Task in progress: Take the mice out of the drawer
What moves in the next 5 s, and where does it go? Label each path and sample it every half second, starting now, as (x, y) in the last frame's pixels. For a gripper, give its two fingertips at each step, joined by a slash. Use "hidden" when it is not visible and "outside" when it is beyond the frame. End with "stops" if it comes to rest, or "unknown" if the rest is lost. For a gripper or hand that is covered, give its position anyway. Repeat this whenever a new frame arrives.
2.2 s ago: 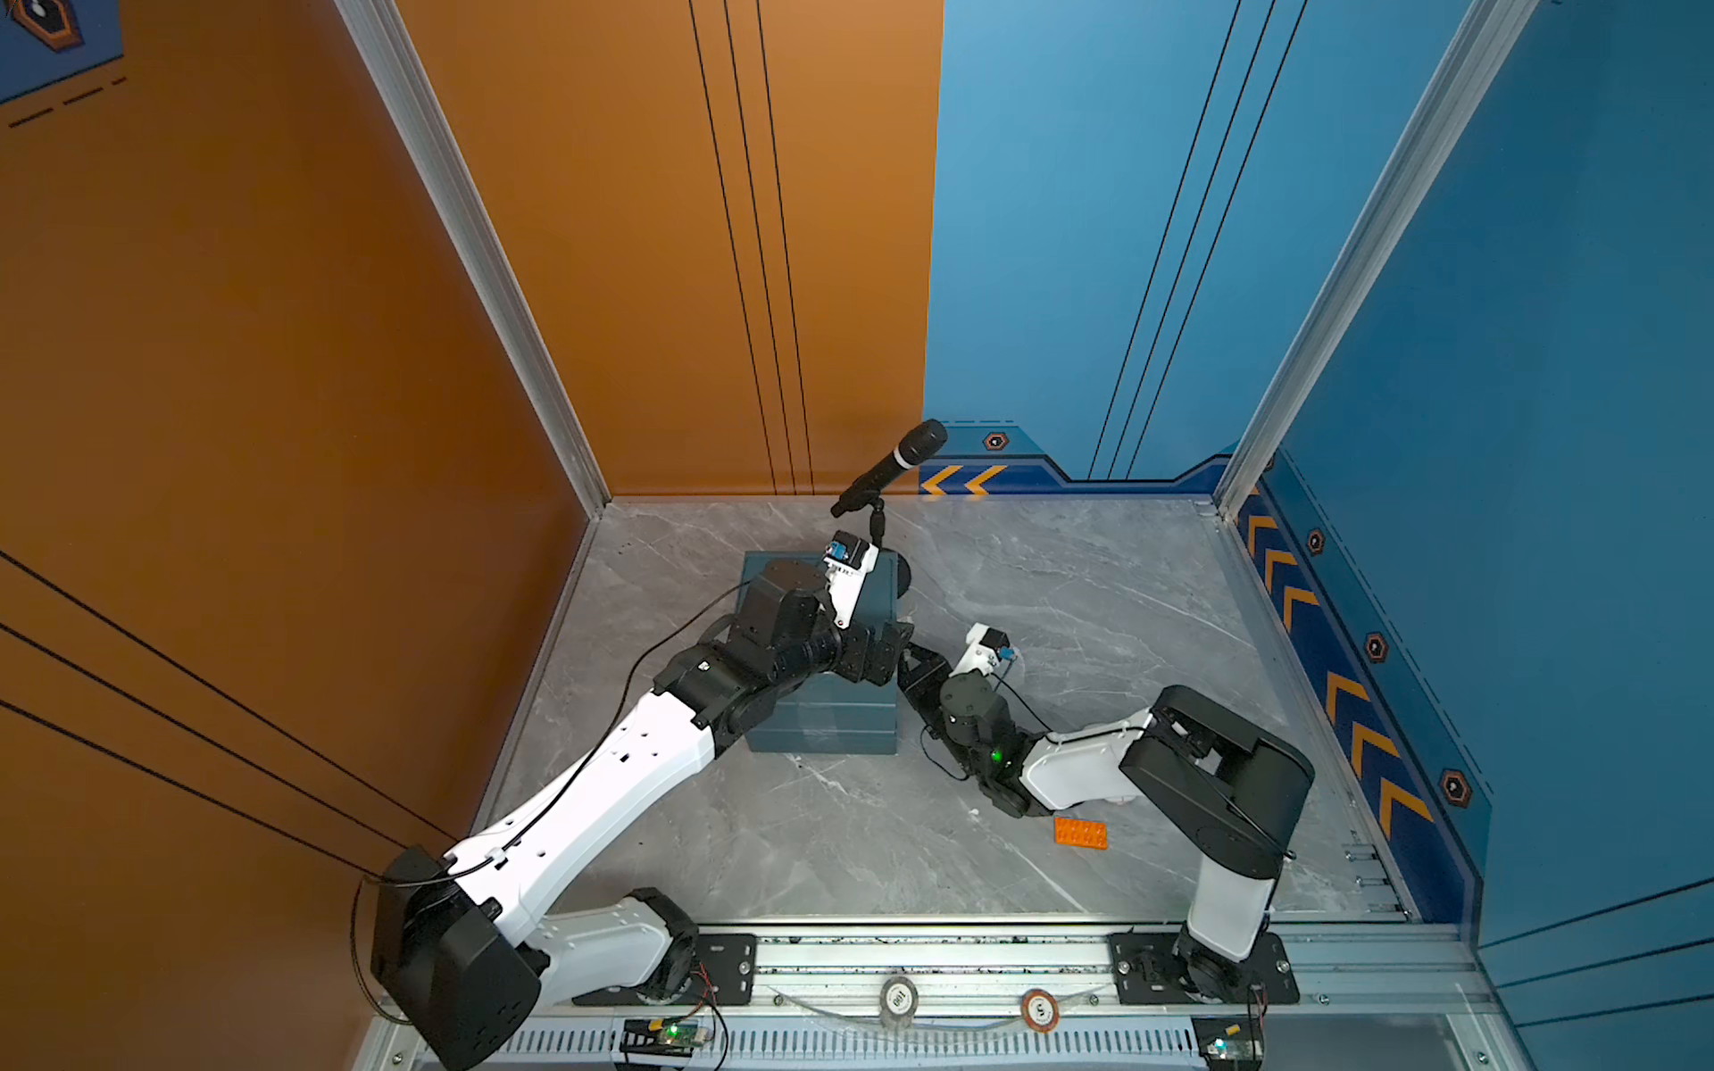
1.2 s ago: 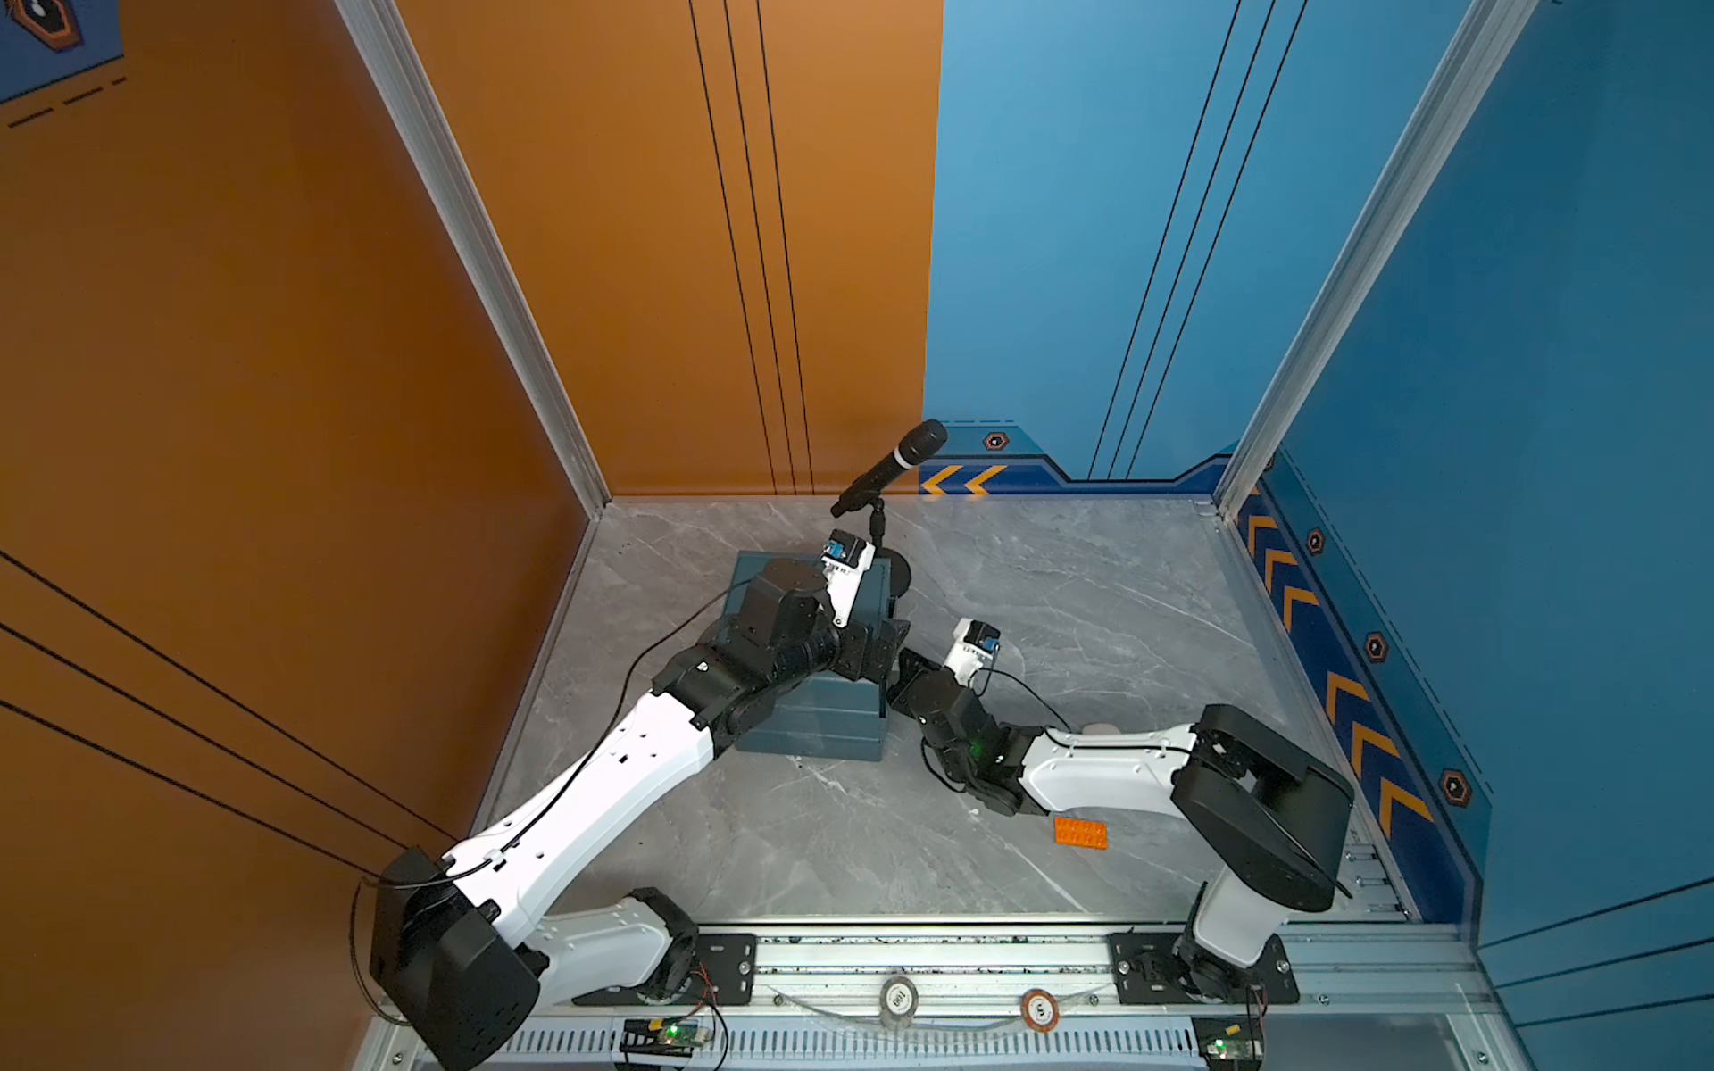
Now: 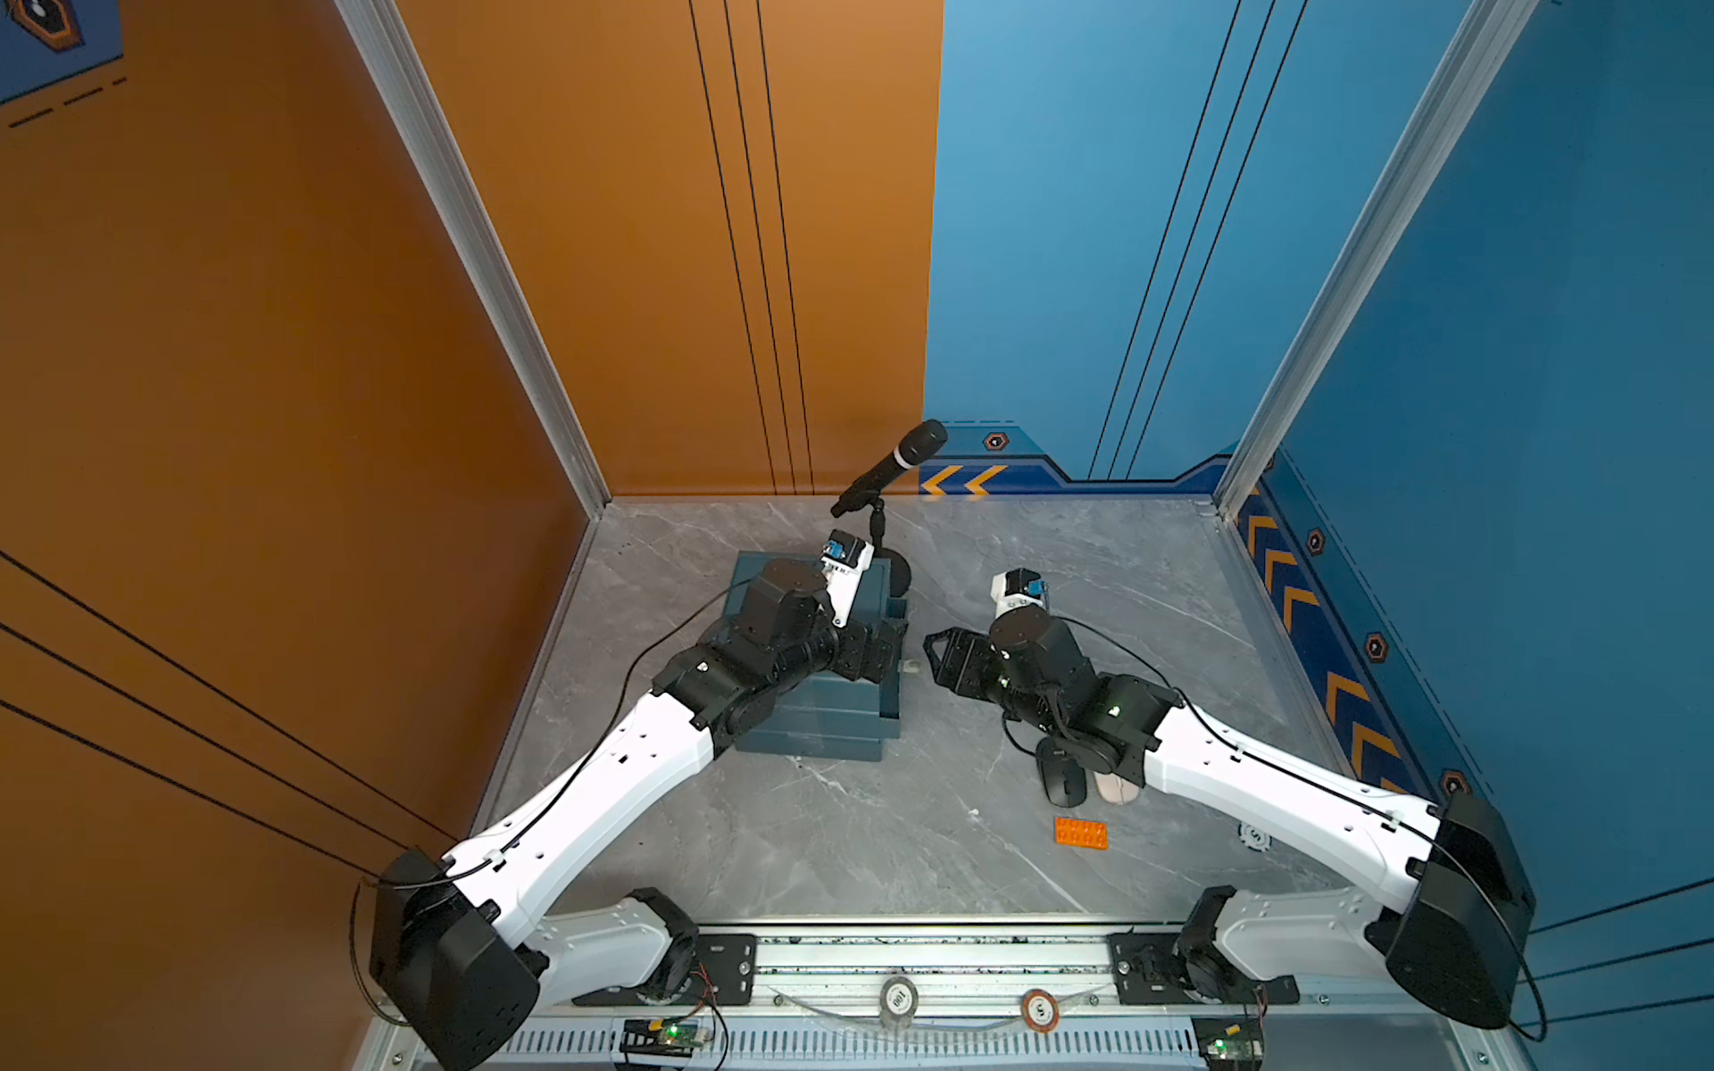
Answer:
teal drawer: (836, 651) (836, 651) (836, 651) (903, 656) (936, 659) stops
robot's left gripper: (840, 597)/(905, 626) (838, 596)/(902, 625) (797, 582)/(869, 604) (783, 578)/(857, 597) (781, 578)/(855, 596) (775, 576)/(849, 593) (761, 580)/(837, 599) stops
robot's right gripper: (928, 641)/(969, 652) (890, 677)/(937, 682) (899, 688)/(943, 689) (967, 677)/(1010, 678) (1006, 670)/(1049, 673) (977, 625)/(1017, 636) (910, 655)/(953, 662) (938, 675)/(986, 677) (935, 684)/(984, 686) (929, 691)/(972, 692) (931, 677)/(965, 677)

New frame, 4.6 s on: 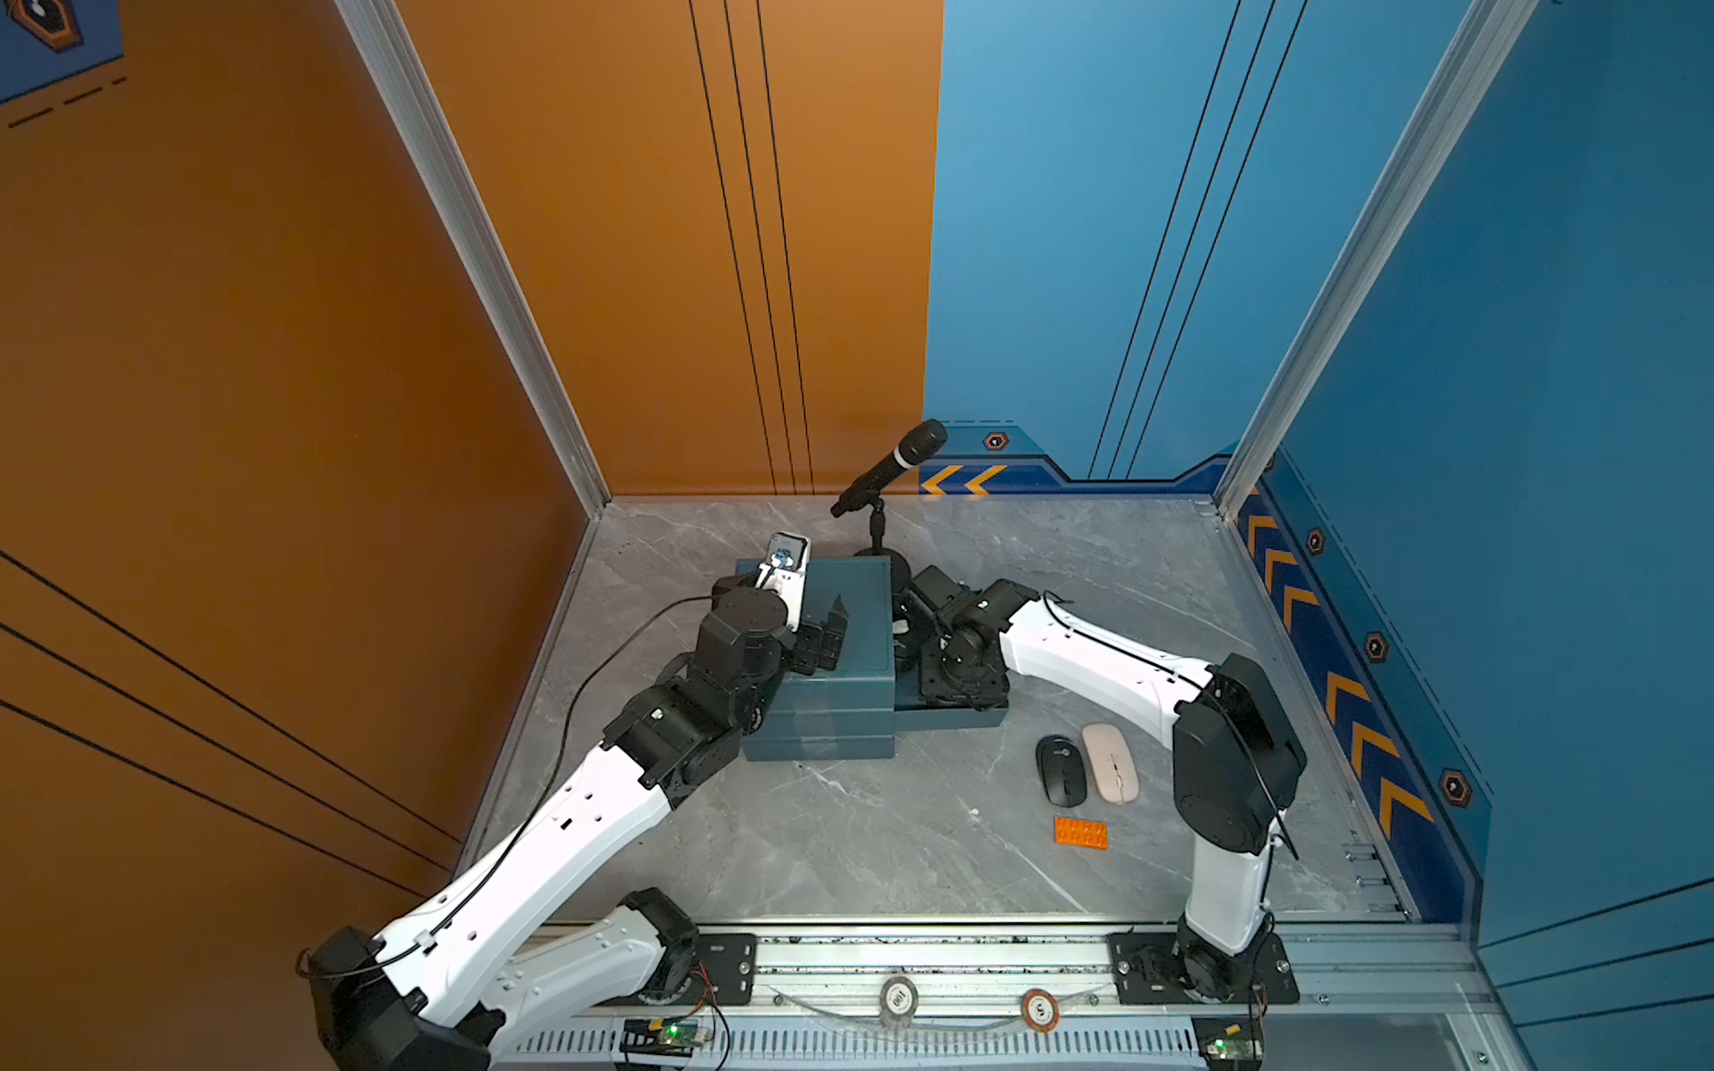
black mouse: (948, 680) (948, 664) (1053, 641) (1109, 666) (1111, 704) (1095, 707) (1088, 695) stops
robot's left gripper: (759, 576)/(836, 598) (759, 576)/(836, 598) (760, 576)/(838, 599) (841, 602)/(904, 649) (916, 654)/(960, 727) (930, 669)/(970, 747) (935, 674)/(974, 754) (936, 676)/(974, 756) (933, 674)/(972, 753) (794, 585)/(866, 619) (697, 578)/(773, 580)
robot's right gripper: (931, 690)/(969, 691) (936, 663)/(971, 664) (1034, 603)/(1070, 608) (1108, 684)/(1146, 685) (1100, 710)/(1136, 709) (1085, 715)/(1119, 712) (1074, 702)/(1106, 699) (1077, 702)/(1111, 700) (1072, 692)/(1114, 691) (1032, 595)/(1081, 596) (955, 605)/(1003, 611)

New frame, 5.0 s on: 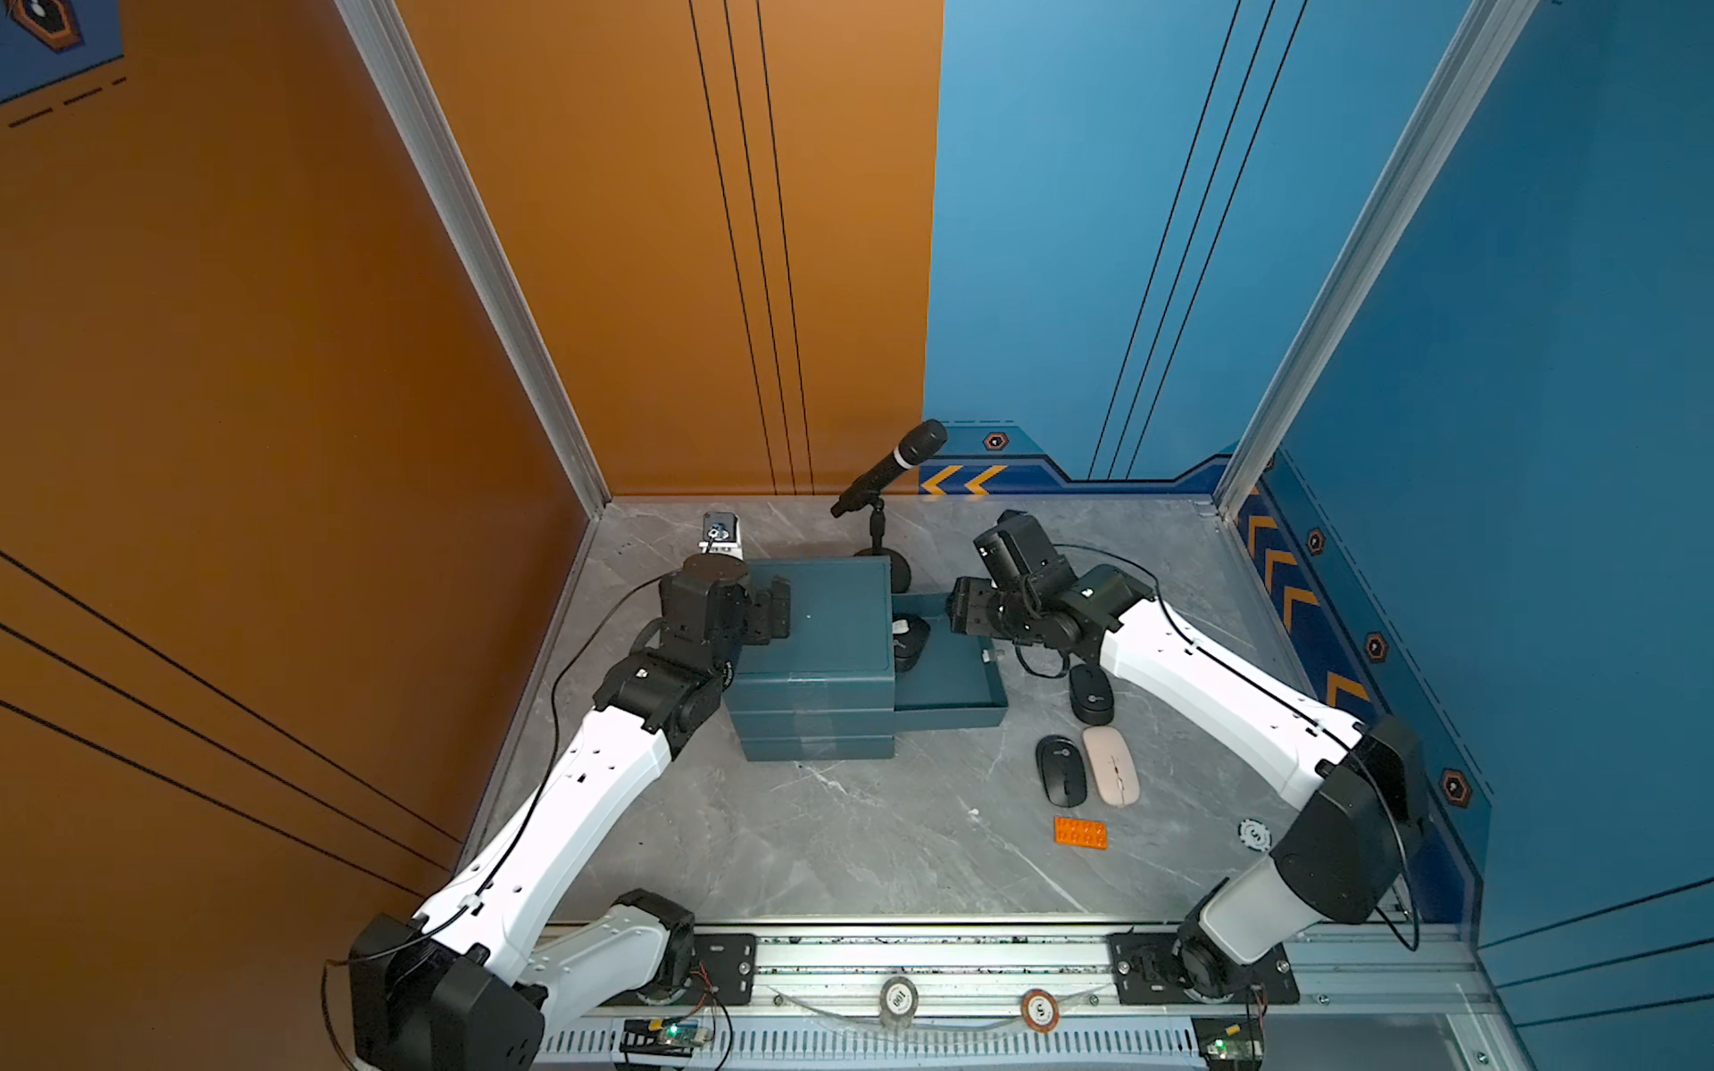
robot's right gripper: (955, 605)/(1003, 611) (914, 632)/(958, 640) (895, 641)/(941, 649) (883, 633)/(932, 642) (887, 632)/(937, 639) (873, 635)/(920, 642) (900, 633)/(950, 641) (916, 621)/(966, 630) (883, 629)/(933, 636) (882, 635)/(933, 639) (899, 633)/(949, 635)

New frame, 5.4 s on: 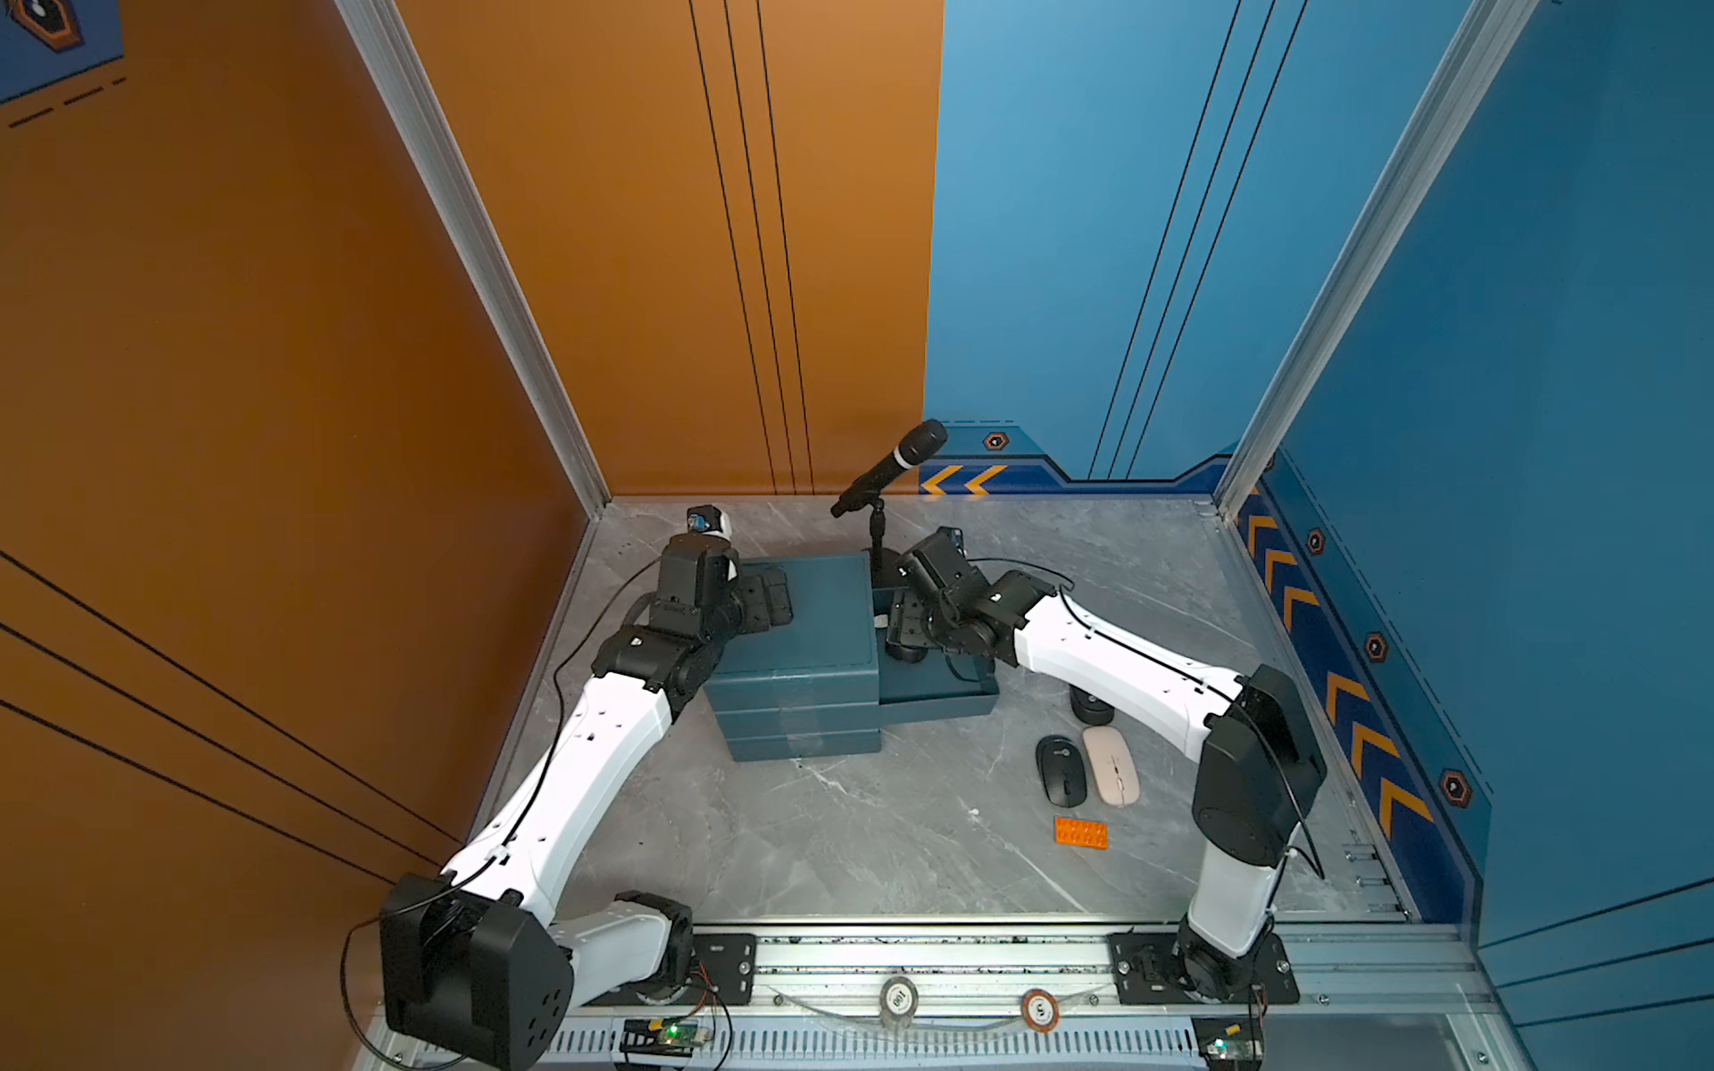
black mouse: (905, 635) (905, 635) (905, 635) (905, 635) (907, 626) (916, 613) (929, 601) (948, 592) (984, 586) (1030, 611) (1039, 661)
robot's right gripper: (895, 619)/(946, 625) (890, 632)/(939, 643) (893, 633)/(940, 644) (905, 634)/(937, 641) (905, 627)/(938, 631) (913, 599)/(948, 601) (917, 588)/(953, 589) (939, 579)/(975, 579) (979, 570)/(1016, 572) (1025, 592)/(1062, 593) (1026, 672)/(1059, 670)

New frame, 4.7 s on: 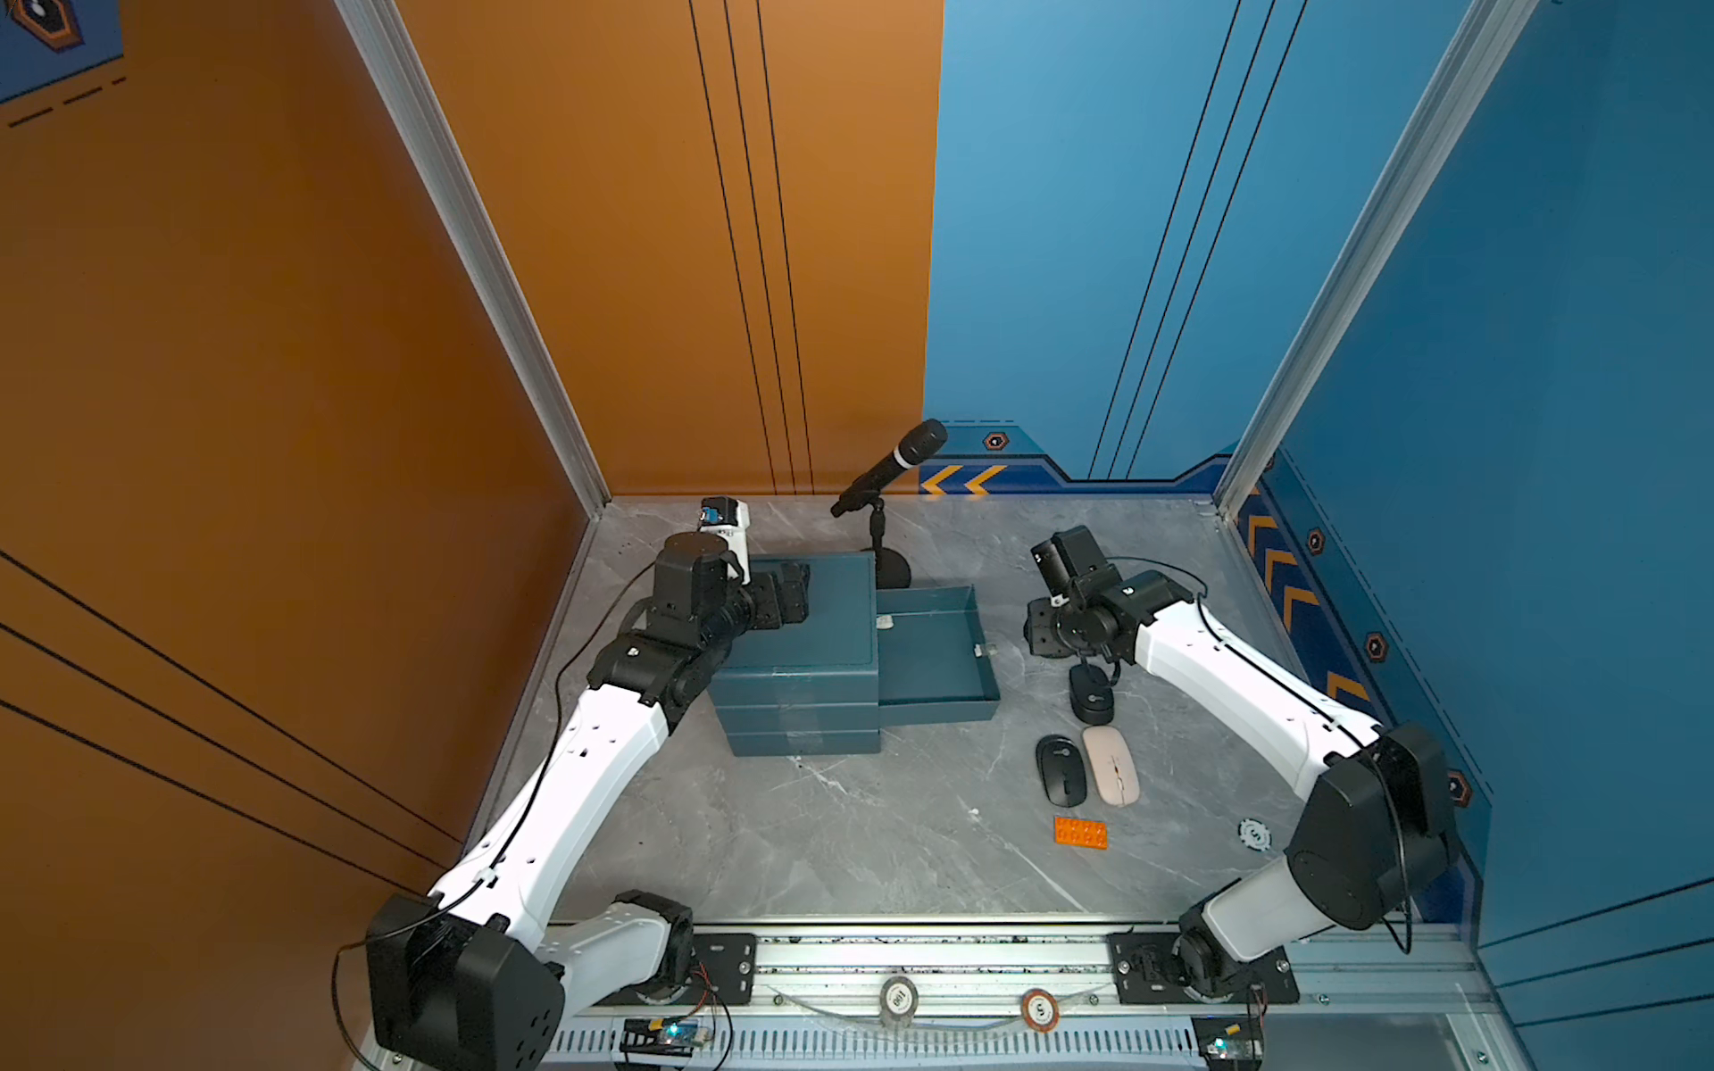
teal drawer: (932, 653) (932, 653) (932, 653) (932, 653) (932, 653) (932, 653) (932, 653) (926, 655) (889, 658) (840, 656) (817, 654)
black mouse: (1047, 629) (1034, 683) (1034, 696) stops
robot's right gripper: (1037, 630)/(1072, 629) (1021, 687)/(1053, 685) (1021, 703)/(1053, 700) (1030, 692)/(1062, 690) (1031, 695)/(1064, 693) (1027, 702)/(1065, 700) (1024, 687)/(1068, 685) (1002, 663)/(1048, 663) (952, 662)/(1000, 658) (888, 660)/(944, 651) (860, 671)/(915, 659)

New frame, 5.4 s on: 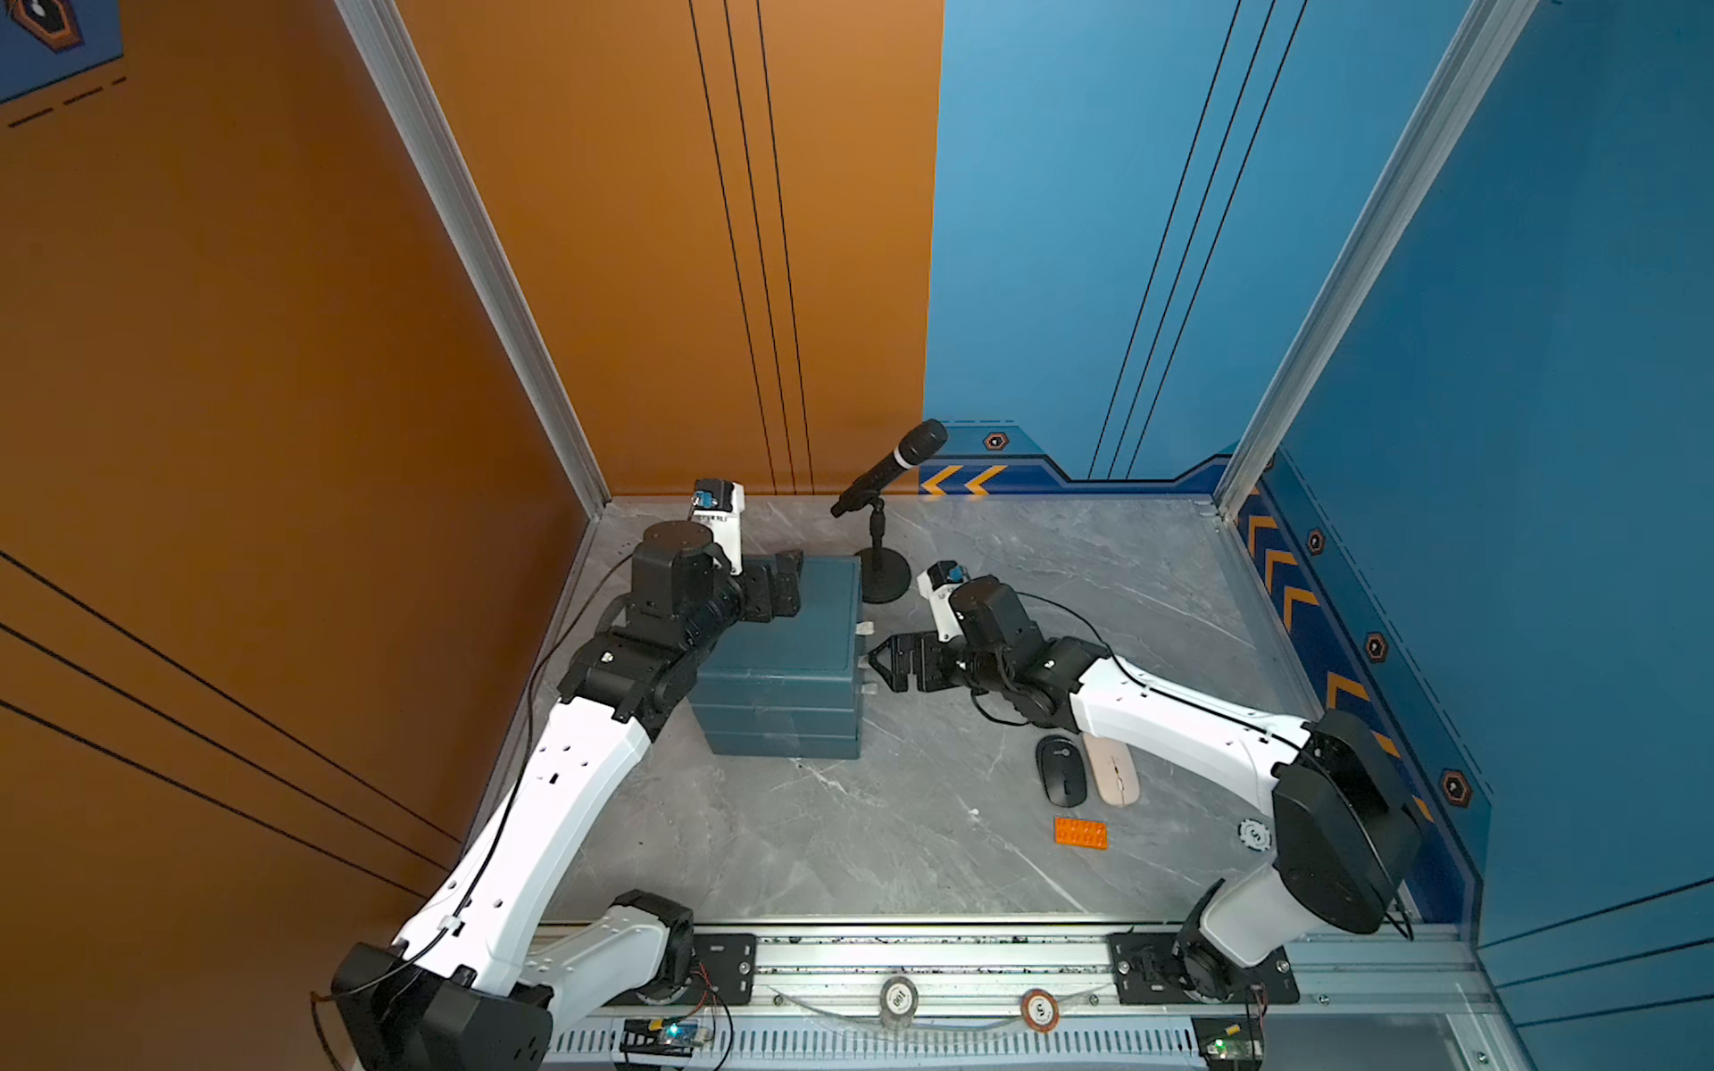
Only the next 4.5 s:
robot's left gripper: (728, 551)/(801, 556) (776, 580)/(844, 607) (765, 600)/(834, 622) stops
robot's right gripper: (873, 656)/(929, 649) (891, 666)/(941, 668) (870, 685)/(900, 694) (862, 687)/(882, 697) (867, 682)/(879, 690) (864, 682)/(872, 688) stops

